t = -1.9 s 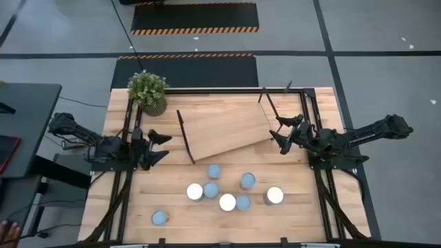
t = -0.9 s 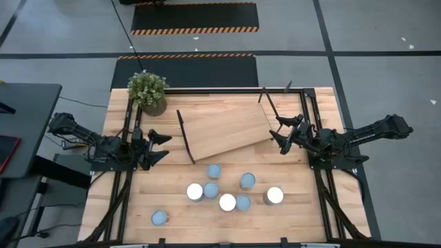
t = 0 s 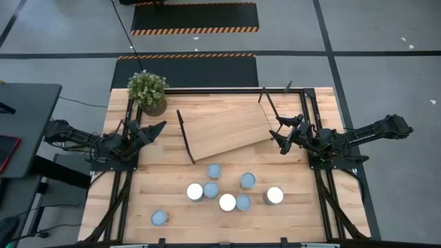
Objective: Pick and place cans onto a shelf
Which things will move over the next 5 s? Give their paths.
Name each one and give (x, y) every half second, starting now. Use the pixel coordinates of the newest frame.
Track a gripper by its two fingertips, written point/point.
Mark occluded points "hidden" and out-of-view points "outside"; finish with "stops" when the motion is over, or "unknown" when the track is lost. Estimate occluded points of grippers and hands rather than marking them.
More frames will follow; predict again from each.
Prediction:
robot's left gripper: (167, 122)/(165, 123) (170, 128)/(162, 129) (162, 117)/(152, 122) (163, 117)/(151, 118) (171, 124)/(162, 126) (180, 148)/(176, 157) (190, 157)/(190, 172) (170, 189)/(171, 208) (145, 212)/(151, 230) (146, 214)/(153, 232) (158, 211)/(164, 228)
robot's right gripper: (269, 130)/(276, 117) (275, 124)/(276, 117) (264, 128)/(265, 116) (250, 115)/(254, 105) (246, 121)/(249, 109) (249, 126)/(248, 113) (248, 124)/(250, 110) (247, 131)/(252, 117) (251, 143)/(254, 127) stops

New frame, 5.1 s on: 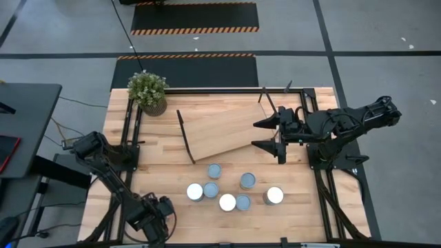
short can with grey lid: hidden hidden (172, 207) (201, 173) (224, 145) (219, 137) (220, 139) (221, 141) (210, 139) (205, 138) (202, 139)
robot's left gripper: (158, 211)/(164, 228) (155, 211)/(160, 224) (169, 201)/(178, 209) (209, 166)/(219, 172) (222, 141)/(231, 149) (215, 132)/(221, 142) (216, 132)/(223, 146) (229, 128)/(234, 143) (215, 125)/(220, 140) (208, 119)/(214, 133) (198, 114)/(204, 128)
robot's right gripper: (251, 142)/(253, 125) (251, 143)/(253, 125) (255, 144)/(256, 126) (259, 149)/(259, 131) (266, 133)/(268, 116) (266, 123)/(271, 107) stops

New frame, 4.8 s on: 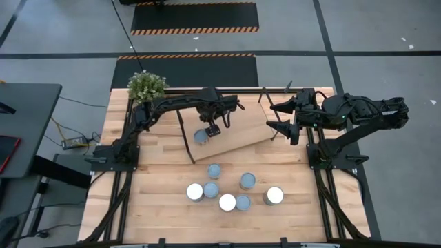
short can with grey lid: (201, 137) (202, 142) (203, 147) (204, 150) (204, 151) (204, 149) (203, 148) (203, 147) stops
robot's left gripper: (202, 116)/(208, 130) (193, 113)/(198, 127) (197, 121)/(200, 136) (198, 124)/(201, 140) (200, 130)/(202, 146) (205, 134)/(205, 150) (204, 131)/(204, 147) (200, 125)/(201, 141) (199, 125)/(201, 140) (203, 129)/(202, 145) (204, 129)/(204, 145)

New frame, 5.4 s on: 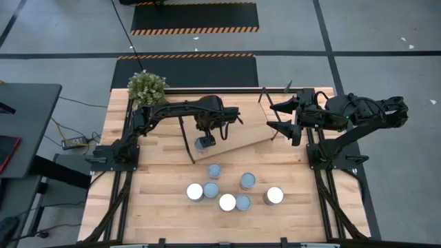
robot's left gripper: (198, 125)/(202, 140) (197, 126)/(203, 141) (214, 134)/(217, 150) (210, 158)/(211, 175) (204, 173)/(205, 191) (202, 177)/(205, 196) (204, 165)/(211, 183) (198, 158)/(203, 178) (192, 155)/(198, 175) stops
robot's right gripper: (266, 123)/(270, 108) (266, 124)/(269, 108) (267, 130)/(270, 115) (268, 132)/(270, 116) (264, 142)/(266, 125) (262, 175)/(262, 157) (272, 197)/(272, 178) (276, 208)/(272, 188) (283, 207)/(273, 188) (288, 204)/(280, 185) (274, 208)/(266, 189)

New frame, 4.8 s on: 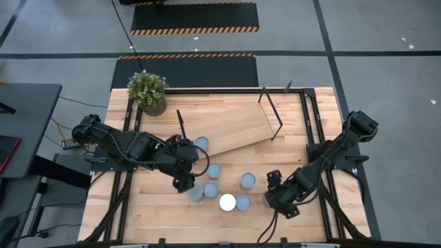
tall can with silver lid: (271, 198) (264, 188) (250, 167) (230, 138) (220, 127) (215, 126) (209, 125) (203, 125) (196, 125) stops
green-labelled can: (247, 182) (247, 182) (241, 176) (233, 165) (234, 161) stops
robot's left gripper: (192, 155)/(198, 175) (191, 155)/(197, 175) (169, 143)/(174, 165) (164, 126)/(170, 147) (164, 106)/(175, 124) (164, 105)/(176, 122) (163, 105)/(175, 122) stops
robot's right gripper: (278, 208)/(270, 189) (273, 205)/(268, 190) (248, 174)/(250, 158) (230, 137)/(234, 122) (216, 127)/(218, 114) (206, 131)/(207, 117) (208, 127)/(209, 112) (217, 121)/(219, 107) (210, 125)/(212, 110) (220, 140)/(222, 125) (230, 166)/(231, 150)

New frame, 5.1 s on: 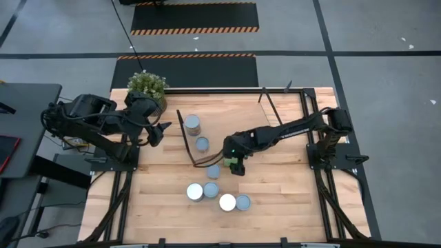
green-labelled can: (234, 161) (234, 161) (233, 161) (216, 141) (214, 134) (215, 126) (220, 110) (221, 107) (220, 111) (222, 117) (217, 132)
robot's left gripper: (160, 106)/(172, 123) (160, 106)/(172, 123) (160, 106)/(172, 123) (161, 106)/(172, 123) (159, 103)/(172, 120) (166, 107)/(178, 123) (192, 94)/(203, 109) (201, 89)/(212, 106) (205, 85)/(216, 102) (194, 83)/(205, 100) (188, 90)/(198, 106)
robot's right gripper: (229, 166)/(232, 150) (230, 165)/(232, 150) (230, 168)/(231, 157) (213, 143)/(215, 133) (213, 136)/(216, 126) (214, 128)/(215, 118) (222, 112)/(223, 100) (221, 113)/(223, 99) (222, 120)/(223, 107) (225, 122)/(228, 110) (219, 138)/(221, 127)

